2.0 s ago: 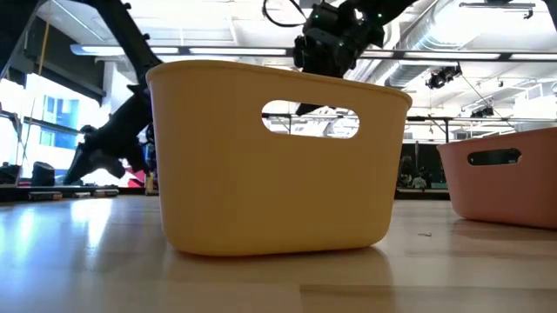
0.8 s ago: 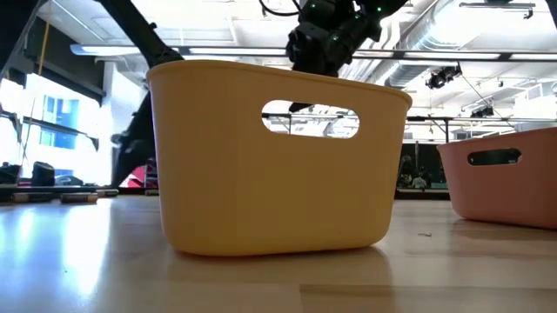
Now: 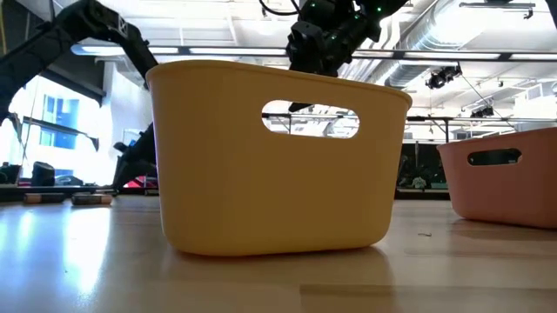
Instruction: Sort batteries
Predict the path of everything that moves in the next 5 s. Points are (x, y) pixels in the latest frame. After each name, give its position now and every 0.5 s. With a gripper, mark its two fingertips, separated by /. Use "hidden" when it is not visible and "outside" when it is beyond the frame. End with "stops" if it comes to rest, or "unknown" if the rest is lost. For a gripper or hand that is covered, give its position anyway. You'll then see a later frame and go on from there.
black and copper battery: (44, 198) (51, 199) (57, 199) (62, 199) stops
black and copper battery: (91, 200) (98, 201) (104, 202) (106, 202) stops
black and copper battery: (156, 192) (156, 192) (156, 192) (156, 192) (156, 192) (156, 192) (156, 192) (156, 192) (156, 192) (140, 193) (141, 193)
robot's left gripper: (112, 187)/(112, 187) (120, 191)/(120, 191) (143, 194)/(143, 194) (135, 171)/(135, 171) (134, 158)/(134, 158) (144, 168)/(144, 168) (107, 168)/(107, 168) (76, 152)/(76, 152) (109, 170)/(109, 170) (100, 190)/(100, 190) (123, 176)/(123, 176)
robot's right gripper: (281, 91)/(290, 109) (281, 95)/(290, 113) (281, 94)/(290, 112) (280, 93)/(287, 110) (278, 91)/(286, 110) (272, 89)/(282, 107) (271, 88)/(282, 106) (249, 90)/(261, 111) (240, 84)/(250, 109) stops

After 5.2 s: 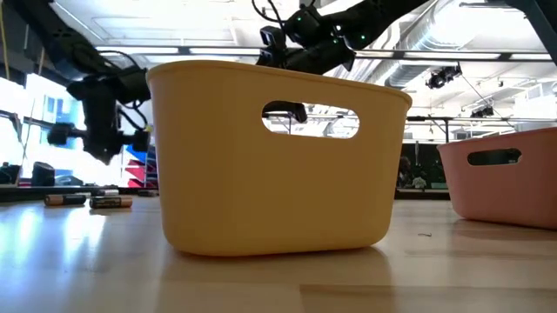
black and copper battery: (66, 200) (66, 200) (66, 200) (68, 200) (76, 201) (84, 201) (93, 202) (101, 202) stops
robot's left gripper: (107, 164)/(107, 164) (110, 174)/(110, 174) (102, 176)/(102, 176) (87, 196)/(87, 196) (99, 185)/(99, 185) (123, 173)/(123, 173) (160, 180)/(160, 180) (185, 187)/(185, 187) (181, 195)/(181, 195) (183, 177)/(183, 177) (154, 184)/(154, 184)
robot's right gripper: (240, 84)/(251, 109) (240, 84)/(251, 109) (243, 85)/(254, 111) (243, 88)/(255, 114) (241, 87)/(252, 115) (238, 100)/(251, 128) (227, 91)/(238, 120) (226, 88)/(237, 118) stops

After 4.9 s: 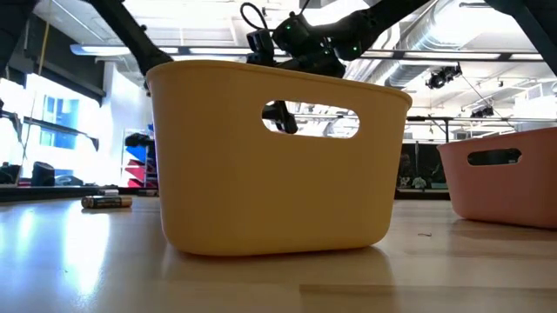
silver battery: (105, 193) (105, 193) (105, 193) (105, 193) (105, 193) (104, 193) (104, 193) (106, 194) (114, 195) (99, 196) (77, 197)
black and copper battery: (149, 193) (144, 193) (131, 193) (122, 193) (115, 193) (110, 193) (107, 193) (106, 194) (106, 194) (94, 195) (78, 195)
robot's left gripper: (164, 178)/(164, 178) (150, 194)/(150, 194) (175, 194)/(175, 194) (136, 183)/(136, 183) (124, 174)/(124, 174) (113, 174)/(113, 174) (121, 179)/(121, 179) (107, 186)/(107, 186) (120, 197)/(120, 197) (146, 175)/(146, 175) (115, 167)/(115, 167)
robot's right gripper: (225, 87)/(236, 116) (225, 87)/(236, 116) (228, 90)/(239, 118) (230, 89)/(240, 117) (232, 85)/(239, 114) (245, 87)/(249, 113) (242, 80)/(246, 109) (239, 76)/(243, 106) stops

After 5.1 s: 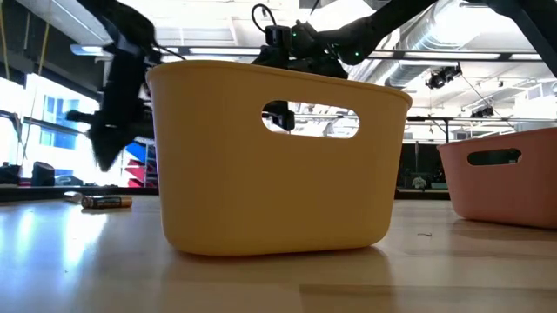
silver battery: (73, 197) (53, 197) (66, 199) (24, 205) hidden hidden hidden (5, 210) (1, 208) (11, 209) (40, 209)
robot's left gripper: (101, 173)/(101, 173) (28, 181)/(28, 181) (53, 201)/(53, 201) (37, 180)/(37, 180) outside outside outside (67, 168)/(40, 185) outside/(2, 96) outside outside
robot's right gripper: (238, 74)/(242, 104) (238, 73)/(241, 104) (237, 73)/(241, 104) (238, 73)/(243, 104) (237, 55)/(240, 95) outside/(237, 14) outside outside outside/(220, 17) outside/(152, 44) (222, 96)/(246, 115)

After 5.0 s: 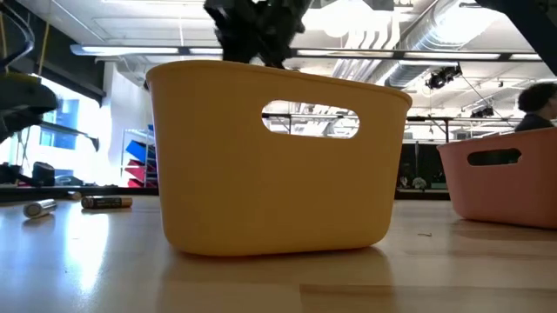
yellow plastic basket: (277, 157) (277, 157) (277, 157) (280, 157) (286, 157) (293, 156) (305, 155) (312, 154) stops
silver battery: (40, 209) (72, 207) (105, 206) hidden hidden hidden hidden hidden hidden hidden hidden
robot's left gripper: outside (81, 197)/(81, 197) (81, 146)/(81, 146) (41, 134)/(41, 134) (45, 130)/(45, 130) (49, 124)/(49, 124) (61, 117)/(61, 117) (73, 105)/(73, 105) (79, 113)/(79, 113) (86, 104)/(86, 104) (109, 156)/(119, 152)
robot's right gripper: (222, 96)/(246, 115) (258, 108)/(278, 120) (183, 57)/(213, 90) (141, 139)/(179, 163) (154, 170)/(194, 187) (169, 194)/(209, 206) (221, 213)/(229, 214) (250, 123)/(252, 124) (283, 59)/(285, 62) (260, 77)/(285, 109) (379, 86)/(375, 96)

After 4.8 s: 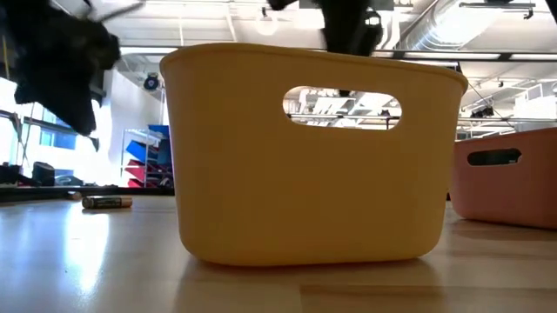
black and copper battery: (103, 203) (103, 203) (103, 203) (106, 202) (109, 202) (116, 202) (123, 202) (124, 202) (121, 208) (92, 217) (55, 229)
black and copper battery: (111, 203) (111, 203) (111, 203) (111, 203) (111, 203) (112, 203) (114, 203) (117, 203) (118, 210) (88, 218) (49, 231)
robot's left gripper: (91, 136)/(94, 134) (108, 170)/(124, 164) (106, 176)/(129, 171) (95, 200)/(116, 201) (107, 214)/(110, 214) (139, 171)/(139, 171) (87, 173)/(87, 173) (109, 212)/(109, 212) (153, 140)/(153, 140) (90, 167)/(90, 167) (71, 169)/(71, 169)
robot's right gripper: (338, 81)/(347, 99) (415, 82)/(408, 92) (436, 97)/(436, 113) (417, 102)/(417, 119) (392, 101)/(396, 118) (380, 102)/(387, 119) (365, 98)/(374, 115) (353, 91)/(362, 109) (343, 87)/(352, 106) (323, 82)/(332, 101) (296, 92)/(306, 114)

